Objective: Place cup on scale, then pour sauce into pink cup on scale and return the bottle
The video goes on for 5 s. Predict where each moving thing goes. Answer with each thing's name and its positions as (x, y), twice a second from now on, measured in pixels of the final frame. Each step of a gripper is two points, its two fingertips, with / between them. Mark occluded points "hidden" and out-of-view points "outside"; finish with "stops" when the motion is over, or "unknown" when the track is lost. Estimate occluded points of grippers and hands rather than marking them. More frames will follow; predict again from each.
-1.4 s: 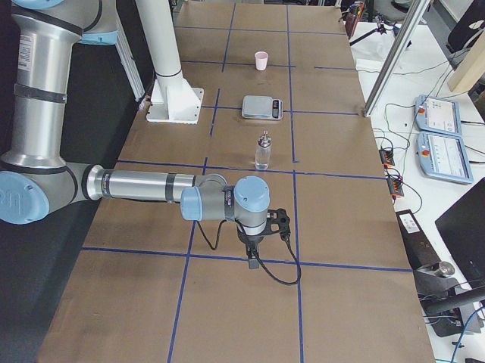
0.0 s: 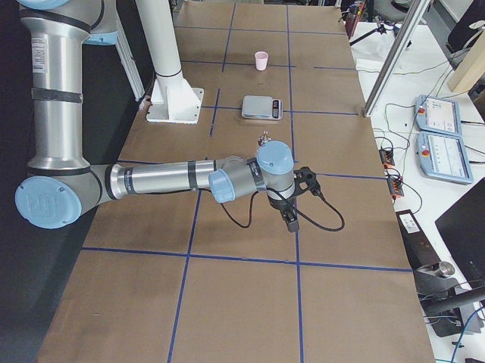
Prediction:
pink cup: (261, 61) (261, 61) (261, 61) (261, 61) (261, 61) (261, 61) (263, 62) (267, 69) (271, 76) (271, 83) (268, 90)
robot's left gripper: outside outside (282, 10)/(275, 13) (272, 35)/(268, 39) (270, 45)/(268, 51) (266, 54)/(264, 60) (264, 59)/(263, 60) (265, 60)/(265, 60) (274, 70)/(274, 70) (272, 82)/(272, 83) (267, 90)/(267, 90)
robot's right gripper: (280, 206)/(291, 229) (286, 191)/(297, 214) stops

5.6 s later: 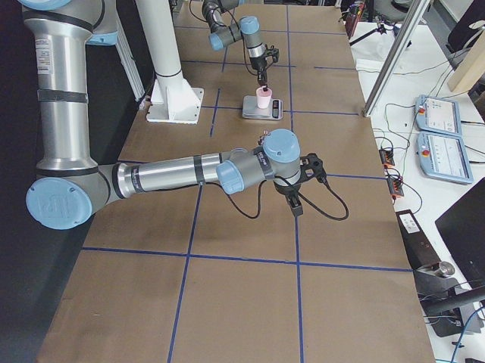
robot's left gripper: (267, 91)/(267, 93) (269, 84)/(266, 90) (283, 56)/(278, 66) (304, 11)/(297, 21) outside outside outside stops
robot's right gripper: (286, 189)/(296, 212) (286, 188)/(296, 211) (288, 180)/(295, 203) (282, 145)/(285, 167) (266, 115)/(266, 135) (249, 116)/(249, 134) (241, 131)/(241, 148) (245, 151)/(246, 168) (249, 150)/(251, 166) (252, 152)/(254, 167) (259, 152)/(261, 166)

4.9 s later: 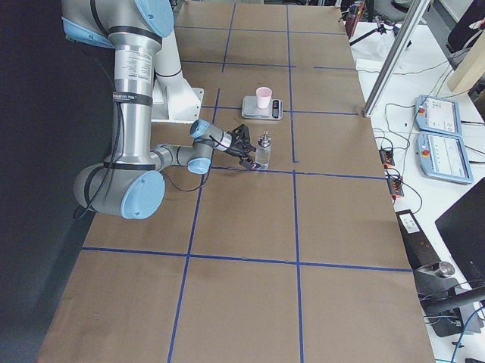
clear glass sauce bottle with metal spout: (263, 152) (263, 152) (263, 152) (264, 153) (266, 149) (270, 143) (275, 135) (280, 128) (280, 115) (276, 106) (274, 101)
robot's right gripper: (257, 152)/(260, 166) (262, 152)/(265, 166) (265, 148)/(268, 163) (266, 149)/(268, 163) (270, 150)/(272, 160) (274, 143)/(278, 152) (281, 139)/(285, 146) (284, 132)/(289, 138) (283, 122)/(288, 123) (277, 110)/(282, 106) (278, 108)/(282, 99)

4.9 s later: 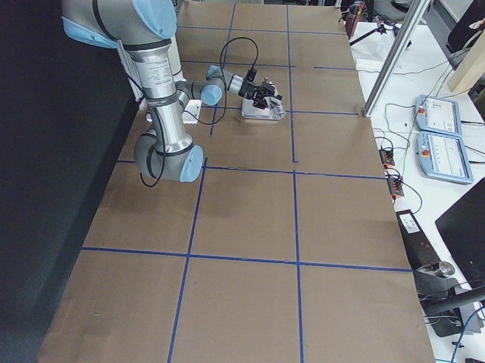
clear glass sauce bottle with metal spout: (274, 101) (276, 99) (279, 97) (281, 95) (281, 95) (281, 95) (281, 95) (281, 95) (280, 95) (277, 94) (274, 92)
robot's right gripper: (277, 108)/(282, 100) (280, 107)/(285, 96) (284, 104)/(289, 92) (285, 103)/(289, 90) (285, 102)/(289, 90) (285, 103)/(289, 90) (285, 103)/(290, 90) (285, 103)/(290, 90) (285, 102)/(290, 90) (282, 102)/(287, 95) (277, 99)/(282, 99)

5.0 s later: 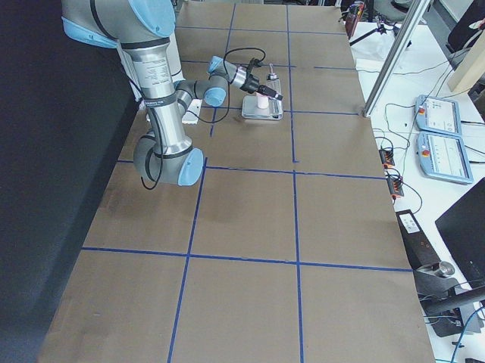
clear glass sauce bottle with metal spout: (274, 92) (271, 110) (268, 128) (267, 141) (266, 154) (265, 153) stops
robot's right gripper: (277, 99)/(282, 99) (274, 104)/(277, 113) (272, 129)/(273, 139) (270, 146)/(271, 157) (270, 153)/(271, 164) (269, 151)/(270, 162) (268, 151)/(269, 161) (267, 151)/(268, 162) (266, 152)/(267, 162) stops

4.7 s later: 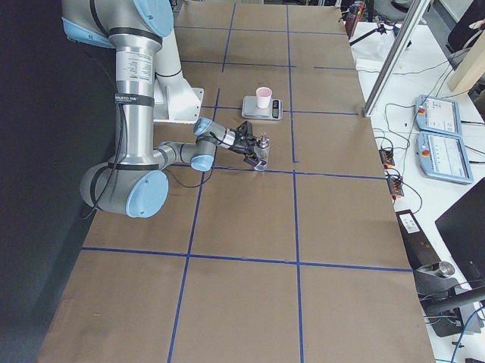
robot's right gripper: (264, 149)/(266, 164) (262, 148)/(264, 163) (254, 149)/(256, 164) (249, 154)/(251, 169) (244, 160)/(247, 175) (255, 169)/(260, 185) (269, 192)/(276, 211) (276, 202)/(283, 226) (251, 224)/(253, 250) (240, 238)/(239, 265) (241, 238)/(241, 265)

